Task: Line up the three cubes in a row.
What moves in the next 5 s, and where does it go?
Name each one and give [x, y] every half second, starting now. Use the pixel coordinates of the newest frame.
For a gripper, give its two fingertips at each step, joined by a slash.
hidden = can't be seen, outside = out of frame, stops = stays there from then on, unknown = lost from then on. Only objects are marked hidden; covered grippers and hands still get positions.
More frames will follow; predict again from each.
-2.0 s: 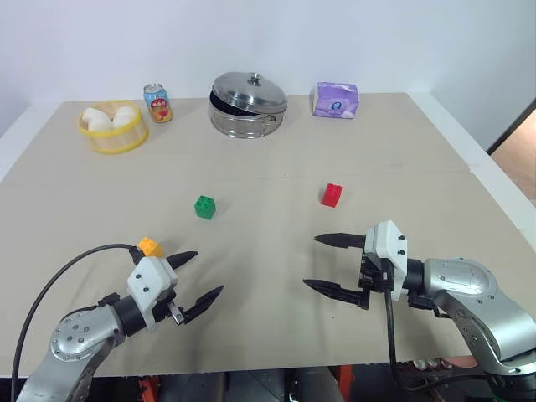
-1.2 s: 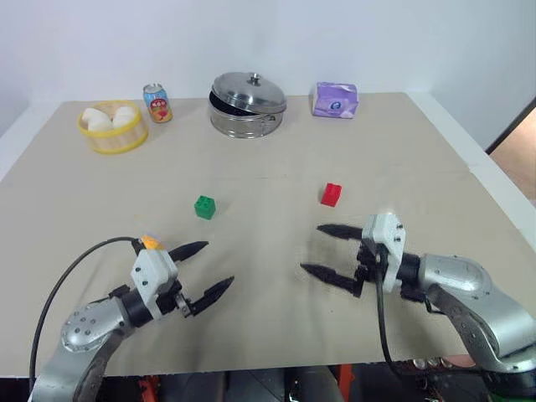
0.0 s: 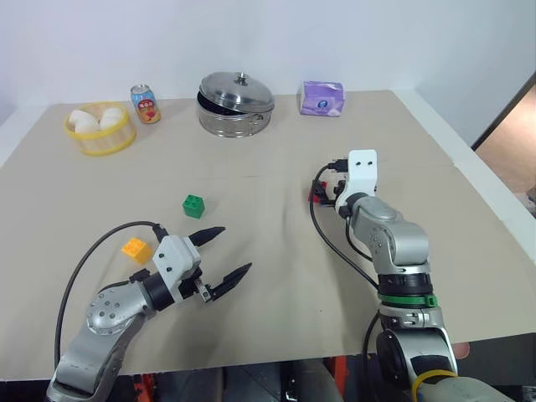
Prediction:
red toy cube: [318, 192] [316, 191] [313, 190] [313, 188] [307, 200] [286, 234] [281, 240] [284, 244] stops
green toy cube: [193, 206] [191, 206] [188, 207] [187, 207] [185, 207] stops
yellow toy cube: [137, 250] [134, 250] [131, 251] [129, 252] [128, 253] [124, 254] [125, 255] [125, 255] [125, 255] [126, 255] hidden
left gripper: [226, 228]/[252, 263] [224, 229]/[251, 263] [224, 230]/[251, 265] [224, 232]/[251, 267] [225, 238]/[251, 275] [228, 252]/[249, 293] [226, 256]/[247, 297] [224, 254]/[245, 294] [223, 254]/[245, 293] [181, 228]/[215, 250] [169, 215]/[206, 228]
right gripper: [340, 181]/[314, 181] [335, 181]/[308, 182] [328, 184]/[301, 186] [323, 184]/[298, 187] [308, 197]/[294, 204] [271, 230]/[271, 249] [266, 236]/[270, 254] [271, 240]/[275, 258] [268, 222]/[277, 259] [255, 209]/[260, 254] [256, 207]/[260, 253]

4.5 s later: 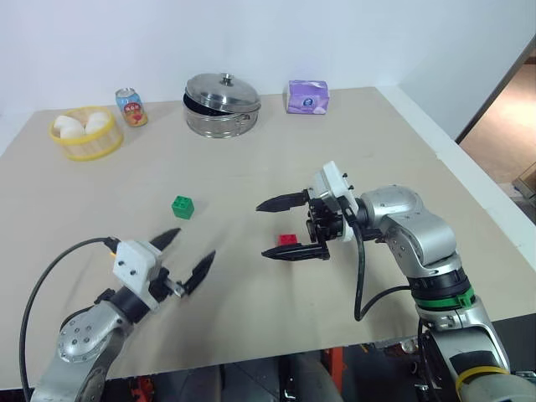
green toy cube: [183, 208] [182, 207] [181, 207] [181, 207] [181, 207] [182, 207] [186, 212] [204, 232] [223, 242] [231, 244] [237, 245]
left gripper: [181, 228]/[215, 250] [169, 215]/[206, 228] [158, 202]/[196, 205] [160, 198]/[195, 198] [168, 199]/[199, 202] [174, 196]/[196, 200] [180, 201]/[200, 206] [211, 224]/[220, 237] [237, 234]/[239, 252] [244, 237]/[246, 253] [250, 239]/[250, 255]
right gripper: [255, 209]/[260, 254] [256, 207]/[260, 253] [256, 206]/[259, 252] [258, 199]/[258, 244] [264, 182]/[256, 219] [266, 181]/[258, 219] [270, 184]/[262, 222] [277, 196]/[272, 236] [280, 205]/[278, 246] stops

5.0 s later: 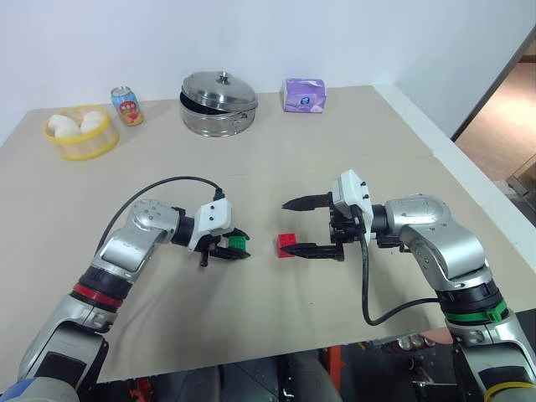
yellow toy cube: hidden hidden hidden [122, 254] [118, 256] [113, 256] [153, 253] [184, 246] stops
left gripper: [250, 239]/[250, 255] [198, 227]/[215, 239] [146, 216]/[180, 224] [108, 223]/[150, 226] [110, 235]/[146, 240] [112, 245]/[139, 250] [159, 244]/[175, 256] [197, 240]/[203, 255] [197, 239]/[201, 255] stops
right gripper: [281, 207]/[279, 249] [273, 205]/[272, 248] [264, 203]/[266, 247] [256, 210]/[263, 255] [258, 210]/[265, 255] [260, 210]/[266, 255] [261, 210]/[268, 255] [263, 209]/[270, 255] [269, 211]/[275, 256] [272, 213]/[277, 258] [274, 214]/[279, 258]

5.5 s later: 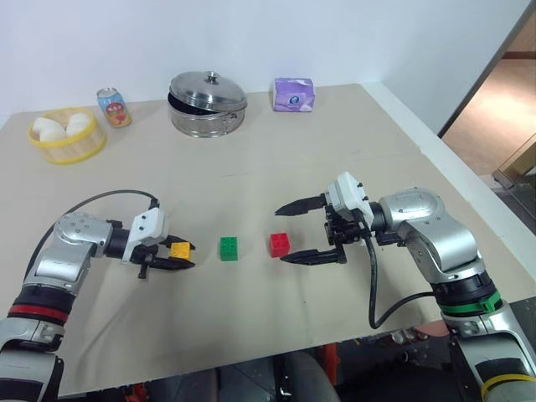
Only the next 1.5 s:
left gripper: [195, 248]/[196, 265] [192, 244]/[192, 267] [174, 228]/[180, 265] [167, 215]/[198, 239]
right gripper: [275, 214]/[280, 259] [275, 215]/[280, 260] [274, 214]/[279, 260] [336, 183]/[322, 220]

